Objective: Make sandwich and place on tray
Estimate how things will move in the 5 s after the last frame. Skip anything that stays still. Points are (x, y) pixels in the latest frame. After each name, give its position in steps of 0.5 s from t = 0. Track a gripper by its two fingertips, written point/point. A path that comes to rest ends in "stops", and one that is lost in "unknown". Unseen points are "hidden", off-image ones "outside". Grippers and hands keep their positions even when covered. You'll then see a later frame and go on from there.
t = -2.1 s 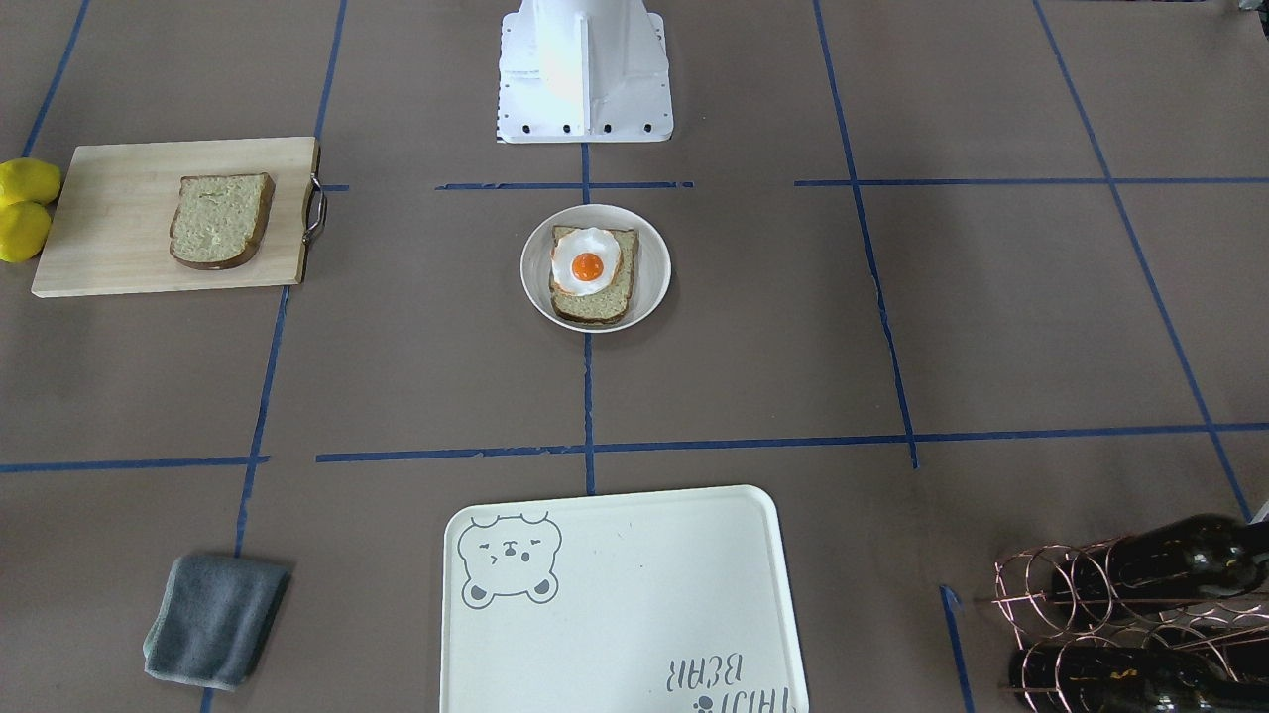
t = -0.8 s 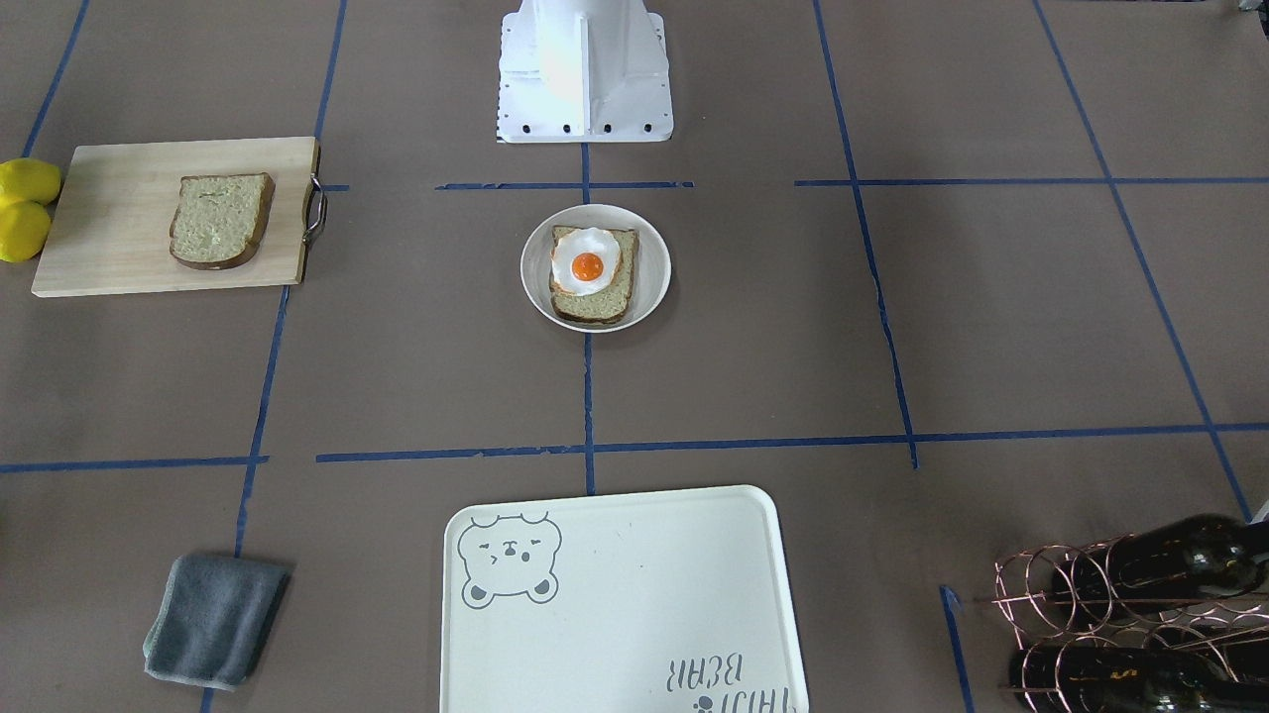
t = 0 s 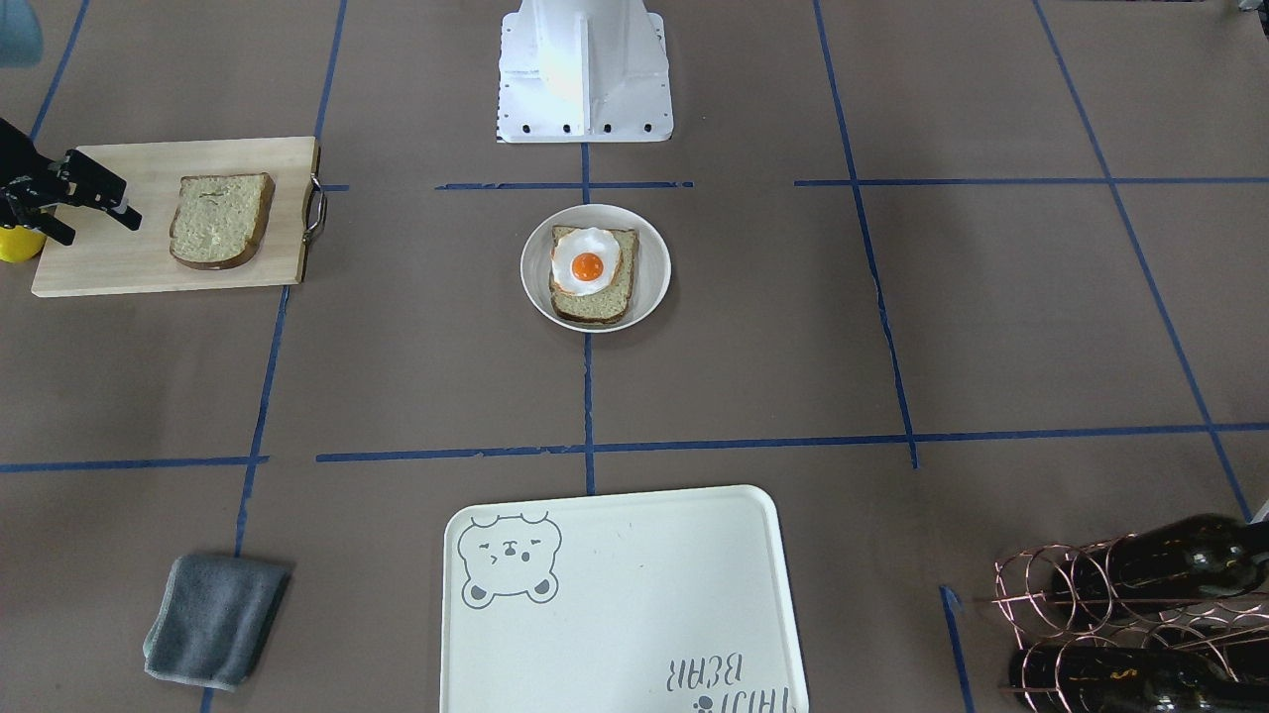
plain bread slice: (220, 220) (220, 220) (220, 220) (223, 219) (228, 217) (267, 217) (368, 220) (469, 223) (572, 225) (596, 236) (598, 248)
robot's left gripper: outside outside outside outside outside outside/(1264, 175) outside/(1257, 169) outside/(1254, 172) stops
robot's right gripper: (137, 225)/(76, 239) (189, 209)/(131, 222) (201, 217)/(147, 231) (203, 221)/(167, 230) (195, 222)/(190, 223) (198, 214)/(194, 215) (264, 210)/(261, 211) (423, 226)/(420, 228) (550, 225)/(547, 227) (561, 241)/(558, 242) (563, 251)/(560, 252)

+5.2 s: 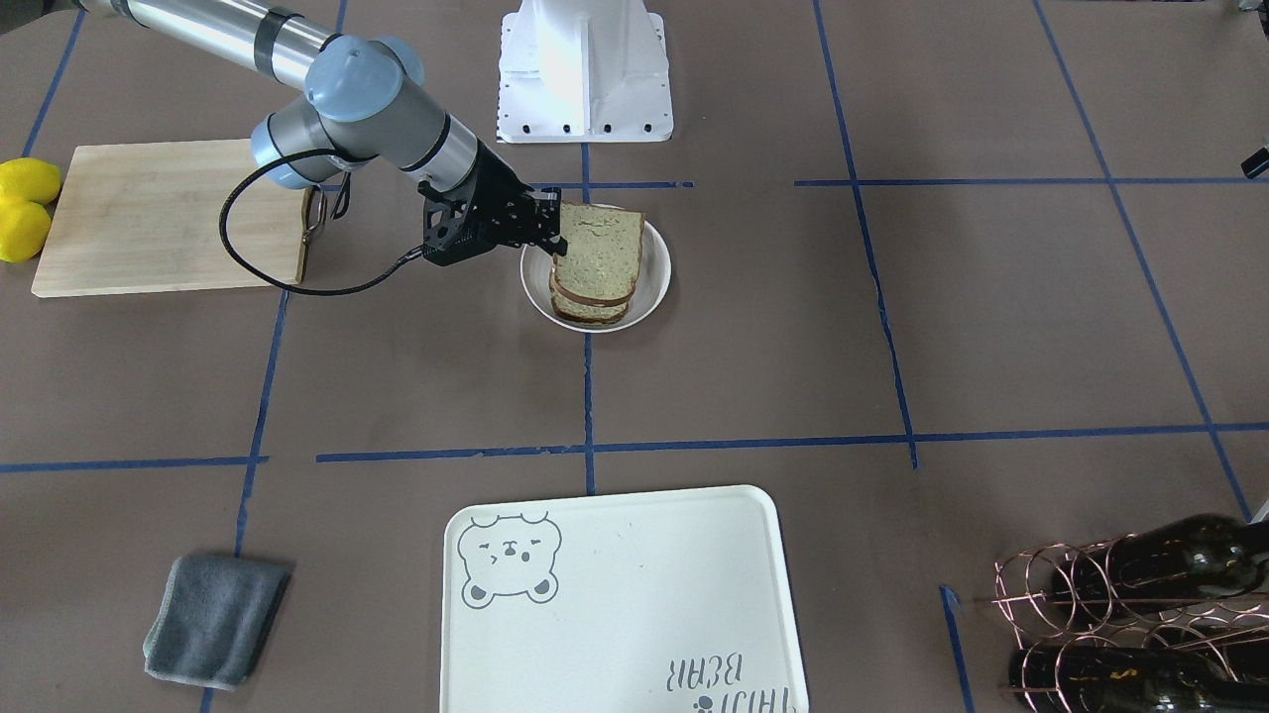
plain bread slice: (599, 254) (597, 259) (597, 261) (597, 261) (597, 261) (597, 261) (597, 261) (597, 261) (592, 264) (586, 267) (582, 282)
robot's left gripper: outside/(1247, 174) outside/(1246, 175) (1241, 237)/(1176, 205) (990, 273)/(930, 254) (778, 269)/(725, 260) (705, 255)/(664, 250) (687, 253)/(655, 249) (677, 264)/(647, 260) (667, 265)/(648, 262) (659, 264)/(657, 264) (646, 260)/(643, 260)
robot's right gripper: (564, 254)/(560, 255) (560, 261)/(557, 262) (572, 250)/(534, 261) (478, 254)/(421, 263) (313, 294)/(255, 297) (231, 299)/(169, 303) (228, 298)/(164, 303) (229, 298)/(166, 302) (230, 297)/(166, 302) (226, 288)/(162, 294) (227, 284)/(164, 289)

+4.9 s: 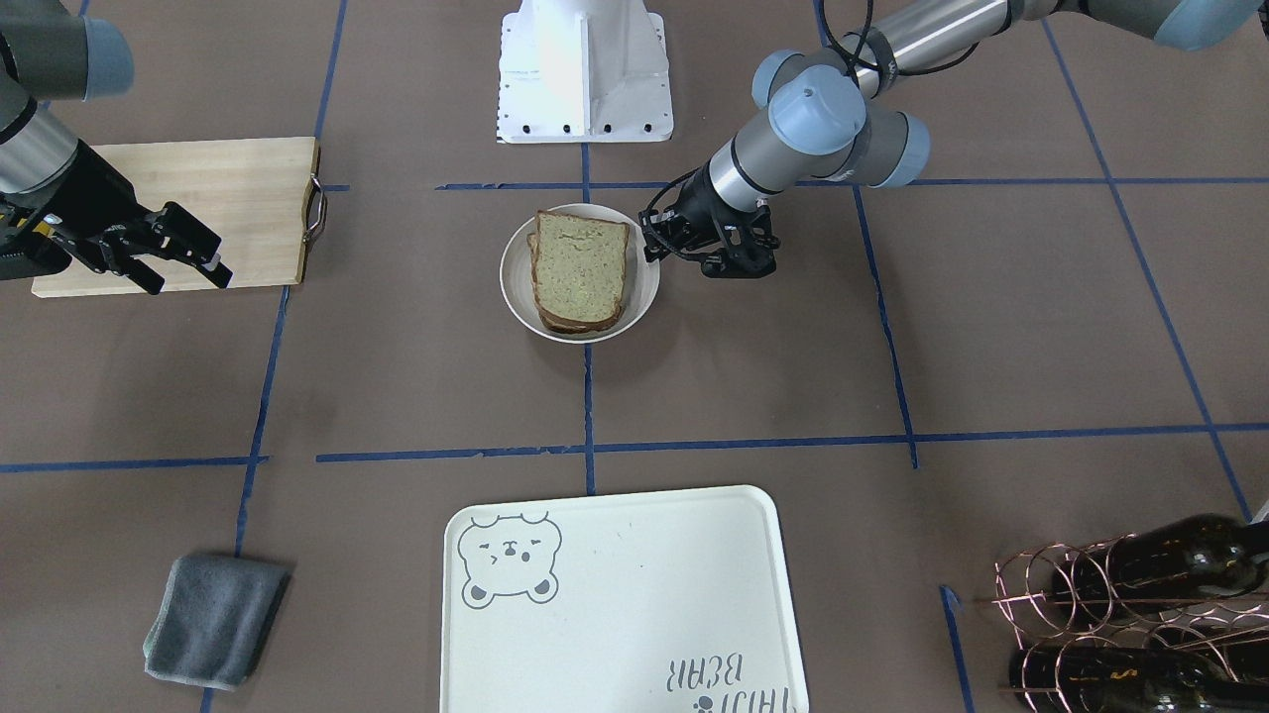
plain bread slice: (581, 269) (592, 362) (604, 452) (616, 508) (628, 565) (631, 589) stops
round white plate: (579, 273) (582, 364) (586, 452) (597, 509) (608, 566) (613, 590) stops
brown-crusted bread slice: (577, 279) (576, 368) (576, 454) (586, 510) (597, 567) (601, 589) stops
fried egg: hidden hidden (576, 450) (586, 508) (597, 566) (600, 590) stops
robot's left gripper: (647, 259)/(644, 259) (649, 286)/(647, 287) (630, 389)/(628, 391) (636, 476)/(636, 478) (640, 504)/(639, 506) (638, 514)/(637, 517) (643, 511)/(638, 520) (682, 450)/(656, 484) (803, 330)/(748, 337) (1040, 313)/(968, 293) outside/(1186, 262)
robot's right gripper: (227, 284)/(164, 289) (226, 283)/(163, 289) (224, 283)/(161, 288) (224, 283)/(161, 288) (222, 282)/(159, 287) (219, 282)/(157, 286) (219, 281)/(156, 286) (212, 280)/(150, 285) (123, 269)/(57, 274) outside outside

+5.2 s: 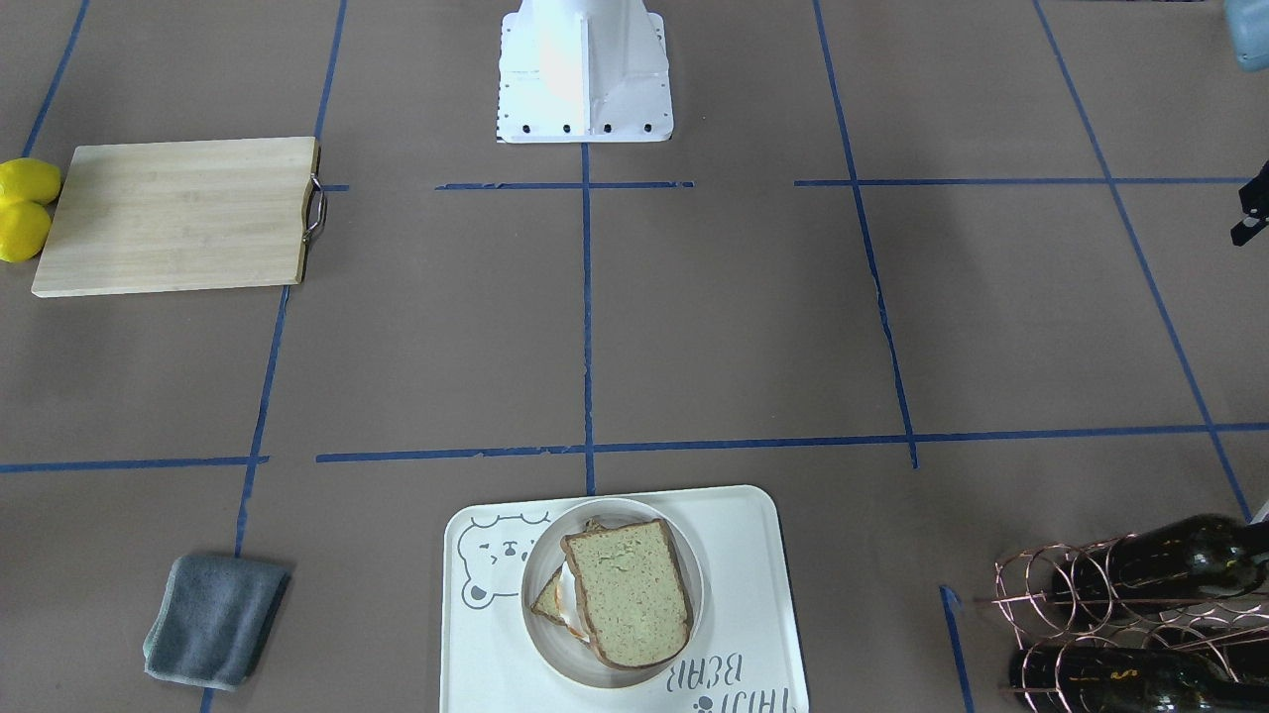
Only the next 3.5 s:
robot's left gripper: outside/(1235, 241) outside/(1250, 208) outside/(1253, 209) outside/(1256, 212) outside/(1243, 213) outside/(1240, 213) outside/(1265, 217) outside

